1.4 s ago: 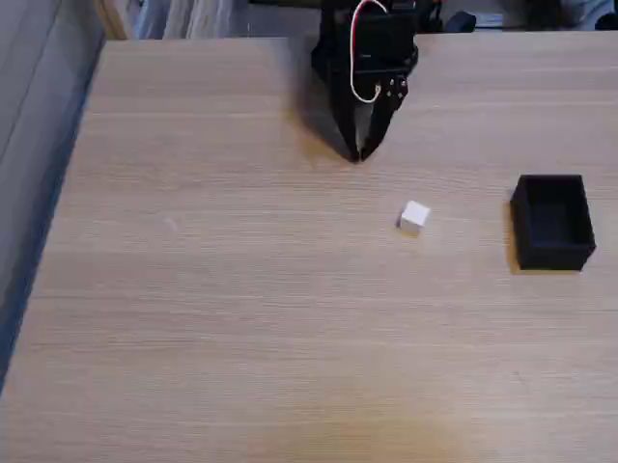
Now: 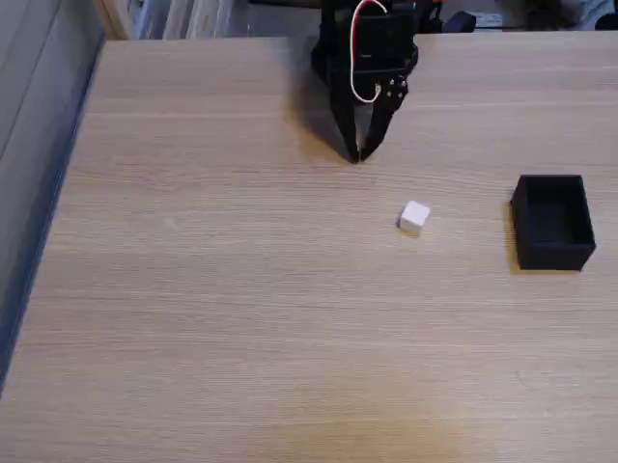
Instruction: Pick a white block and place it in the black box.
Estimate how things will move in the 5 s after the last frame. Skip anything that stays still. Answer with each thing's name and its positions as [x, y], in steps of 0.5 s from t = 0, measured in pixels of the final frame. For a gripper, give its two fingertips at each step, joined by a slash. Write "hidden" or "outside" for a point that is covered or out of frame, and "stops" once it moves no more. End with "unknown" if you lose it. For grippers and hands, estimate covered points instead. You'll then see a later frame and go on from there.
white block: [414, 218] [414, 218] [414, 218] [414, 218] [414, 218] [414, 218] [414, 218] [411, 220] [406, 219] [405, 218] [474, 173]
gripper: [360, 156]/[360, 156] [359, 157]/[359, 157] [357, 156]/[365, 156] [374, 149]/[402, 147] [400, 166]/[437, 163] [401, 187]/[440, 187] [399, 209]/[438, 210] [394, 218]/[432, 220] [392, 227]/[420, 229] [394, 229]/[410, 228] [464, 189]/[480, 183]

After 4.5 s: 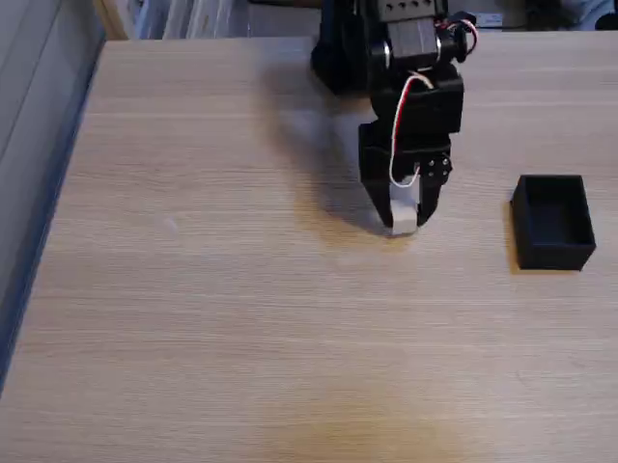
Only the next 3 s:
white block: [405, 218] [474, 173] [523, 169] [572, 165] [562, 206] [552, 227] [552, 227]
gripper: [394, 229]/[410, 228] [464, 189]/[480, 183] [537, 165]/[551, 156] [571, 180]/[587, 171] [573, 189]/[606, 173] [531, 178]/[533, 177] [429, 163]/[429, 163]

